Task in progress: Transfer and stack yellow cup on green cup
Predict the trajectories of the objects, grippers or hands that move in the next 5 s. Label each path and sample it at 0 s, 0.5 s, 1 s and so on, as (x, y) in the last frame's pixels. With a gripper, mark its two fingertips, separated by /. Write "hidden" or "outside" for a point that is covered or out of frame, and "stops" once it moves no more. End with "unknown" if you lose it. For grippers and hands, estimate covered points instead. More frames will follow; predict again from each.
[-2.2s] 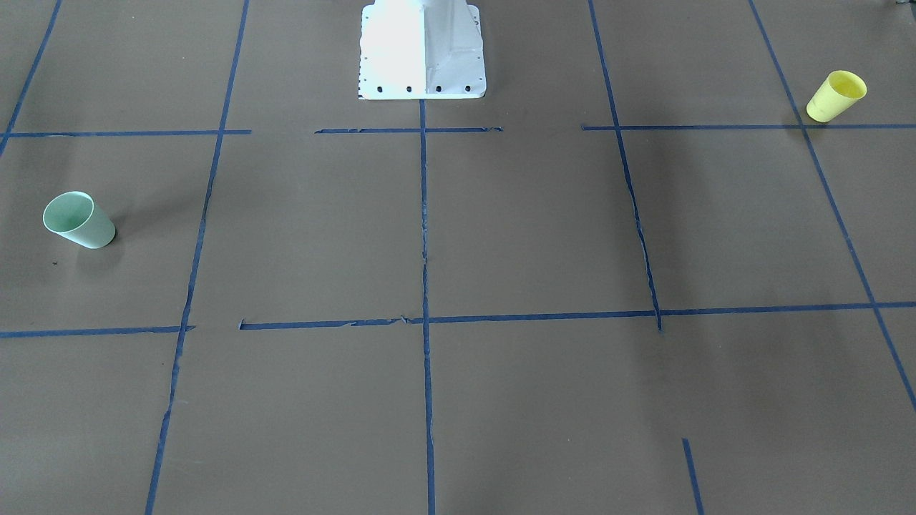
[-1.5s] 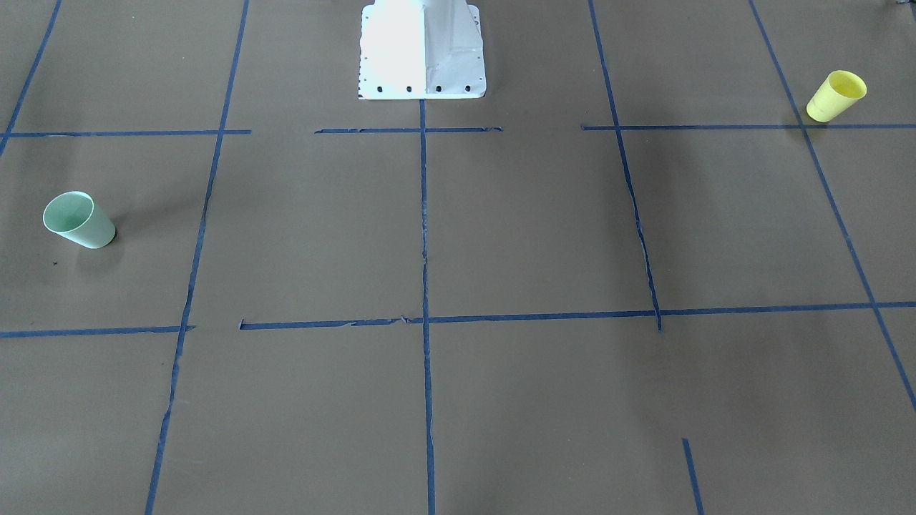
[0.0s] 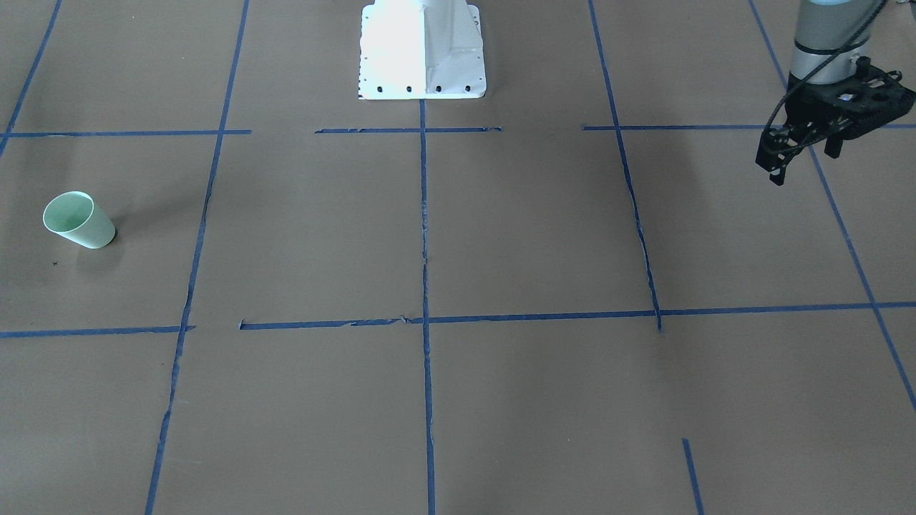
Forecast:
robot's left gripper: (833, 158)/(781, 183) (821, 118)/(793, 156) (818, 78)/(814, 118) (793, 55)/(802, 90) (797, 65)/(811, 96) (809, 82)/(822, 113) (829, 82)/(841, 113) (838, 81)/(849, 112) (850, 83)/(860, 110) (878, 90)/(884, 114) outside

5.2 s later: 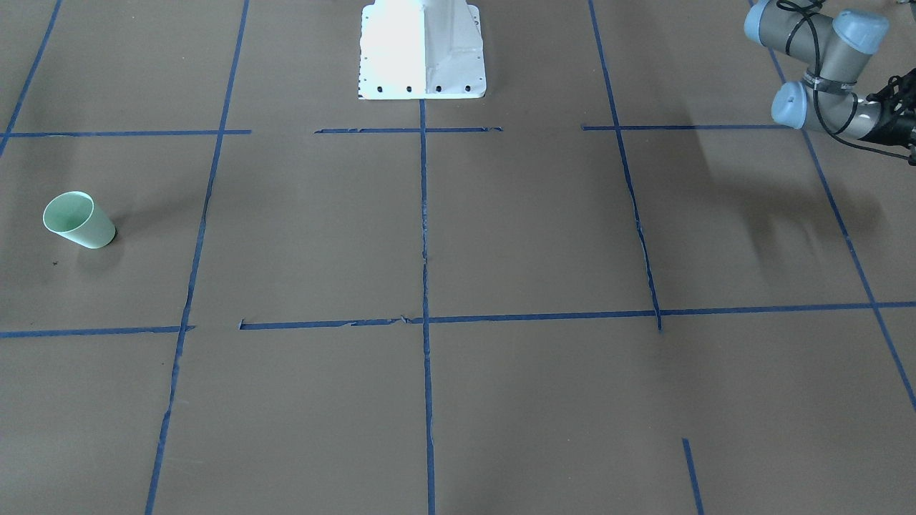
yellow cup: hidden hidden hidden (890, 346) (775, 357) (630, 353) (543, 309) (456, 265) (422, 248) (416, 246) (414, 245)
robot's left gripper: outside outside outside outside/(897, 365) (813, 400)/(764, 408) (636, 379)/(584, 378) (523, 321)/(471, 320) (464, 282)/(415, 284) (446, 272)/(400, 274) (439, 268)/(394, 270) (438, 268)/(393, 269)
robot's right gripper: outside outside outside outside outside outside outside (48, 235)/outside (175, 231)/(110, 238) (301, 240)/(231, 240) (385, 231)/(313, 228)

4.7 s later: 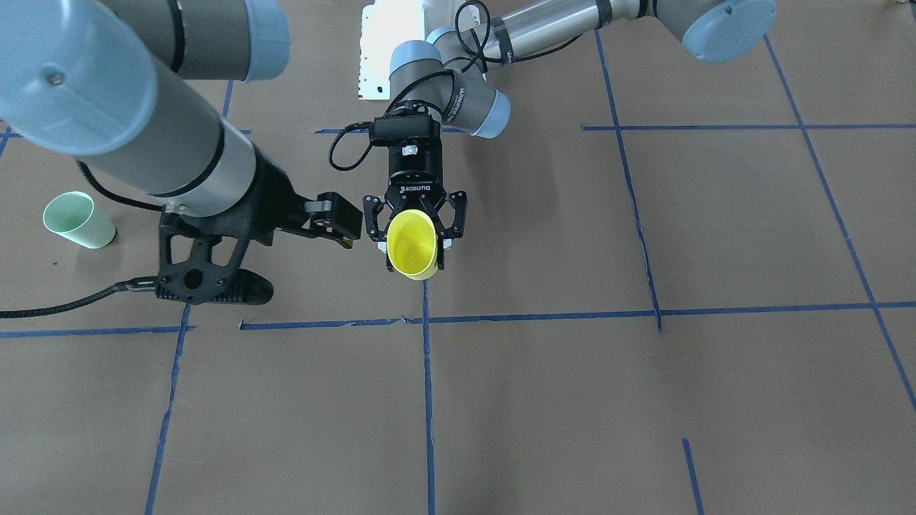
yellow cup: (414, 245) (414, 245) (415, 245) (415, 245) (415, 245) (415, 245) (417, 244) (414, 247) (401, 257) (363, 264) (277, 266)
robot's left gripper: (438, 268)/(394, 270) (438, 268)/(394, 269) (438, 268)/(393, 269) (438, 269)/(393, 269) (438, 269)/(393, 269) (438, 268)/(393, 269) (438, 268)/(393, 268) (441, 267)/(393, 268) (457, 265)/(395, 266) (467, 269)/(405, 271) (519, 286)/(450, 285)
robot's right gripper: (338, 237)/(267, 236) (403, 235)/(331, 231) (421, 250)/(354, 244) (408, 253)/(352, 250) (404, 248)/(359, 247) (404, 244)/(372, 243) (394, 243)/(385, 243) (388, 243)/(386, 243) (388, 240)/(387, 240) (330, 258)/(328, 258) (246, 264)/(244, 264)

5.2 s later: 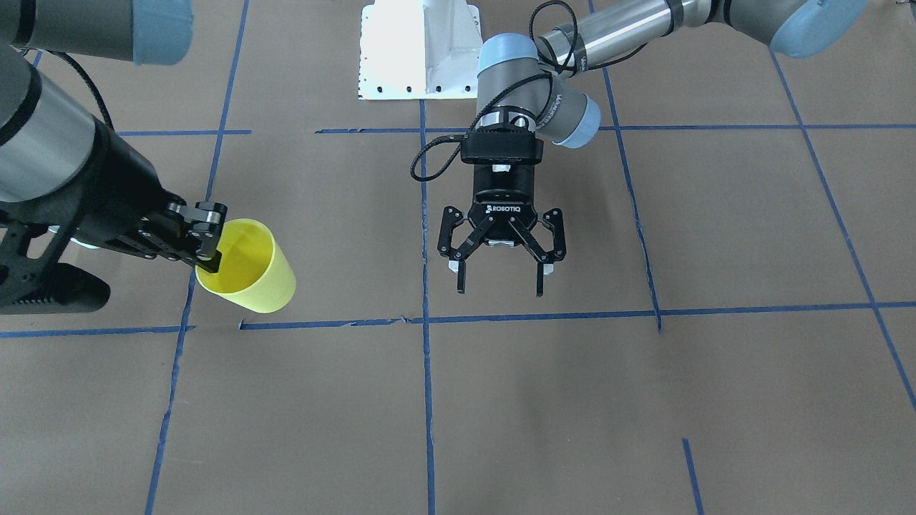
yellow cup: (248, 266) (170, 229) (128, 206) (86, 184) (65, 184) (55, 195) (49, 196) (54, 199) (69, 212) stops
robot's left gripper: (537, 296)/(465, 293) (604, 345)/(531, 340) (665, 361)/(599, 353) (688, 324)/(629, 314) (699, 273)/(640, 266) (699, 259)/(640, 254) (698, 258)/(639, 254) (696, 258)/(637, 254) (697, 258)/(638, 253) (757, 267)/(694, 256) (908, 245)/(840, 230)
robot's right gripper: (214, 260)/(212, 260) (138, 226)/(136, 227) (92, 200)/(90, 200) (57, 177)/(55, 178) (35, 189)/(33, 190) (29, 202)/(27, 203) (27, 197)/(25, 197) (28, 196)/(26, 196) (47, 190)/(6, 199) outside outside

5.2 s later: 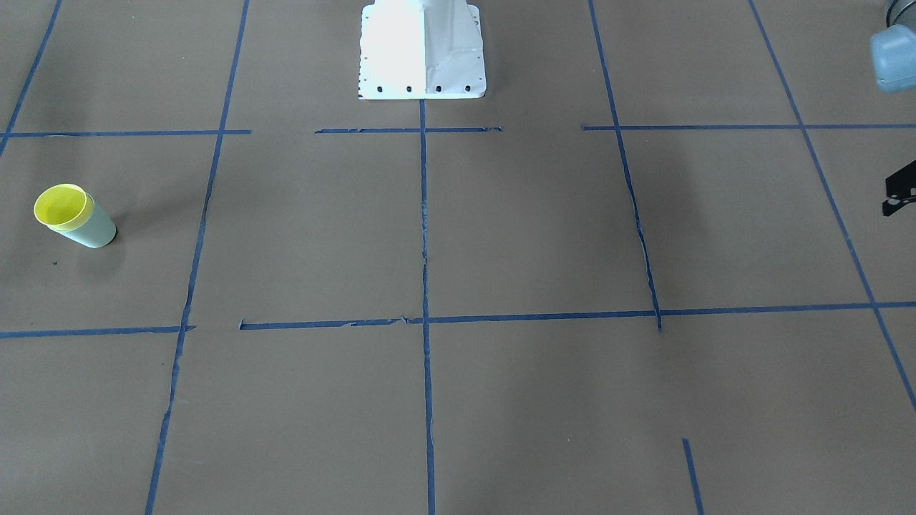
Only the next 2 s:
robot's left gripper: outside/(885, 213) outside outside stops

